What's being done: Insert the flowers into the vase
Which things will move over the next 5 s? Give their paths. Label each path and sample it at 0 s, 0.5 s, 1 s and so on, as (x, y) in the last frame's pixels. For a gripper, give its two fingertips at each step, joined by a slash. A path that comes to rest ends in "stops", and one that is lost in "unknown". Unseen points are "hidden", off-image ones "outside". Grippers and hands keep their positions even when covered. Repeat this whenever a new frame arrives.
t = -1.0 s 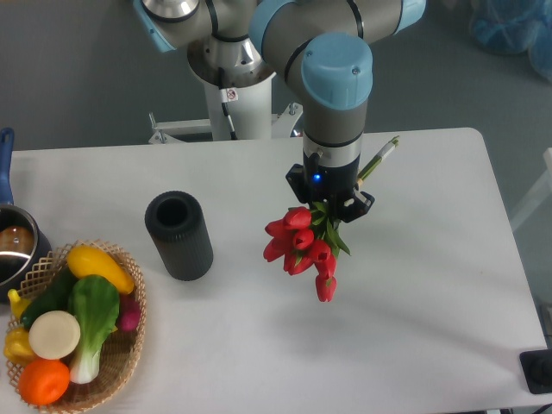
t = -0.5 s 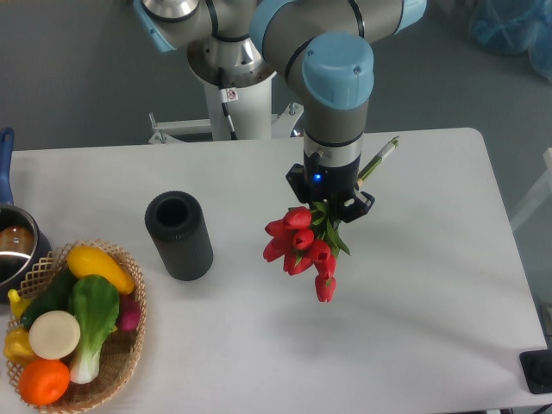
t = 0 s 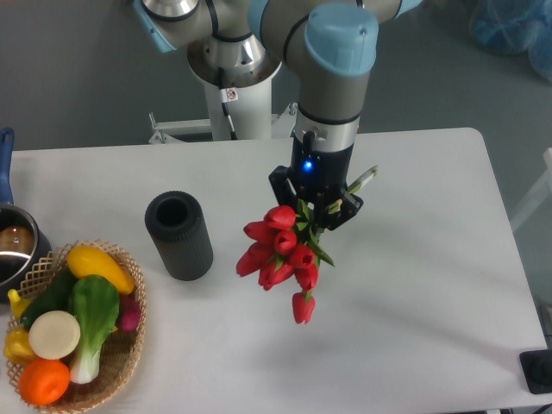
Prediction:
bouquet of red tulips: (294, 243) (233, 257) (175, 220) (159, 149) (164, 131) (165, 149) (165, 166) (167, 183) (169, 198) (164, 204) (163, 204)
gripper: (307, 236)/(307, 236) (246, 259)/(246, 259) (182, 246)/(182, 246) (166, 145)/(166, 145) (165, 151)/(165, 151) (161, 156)/(161, 156) (163, 171)/(162, 171) (178, 199)/(175, 196) (183, 218)/(168, 199) (201, 226)/(169, 186) (227, 220)/(192, 186)

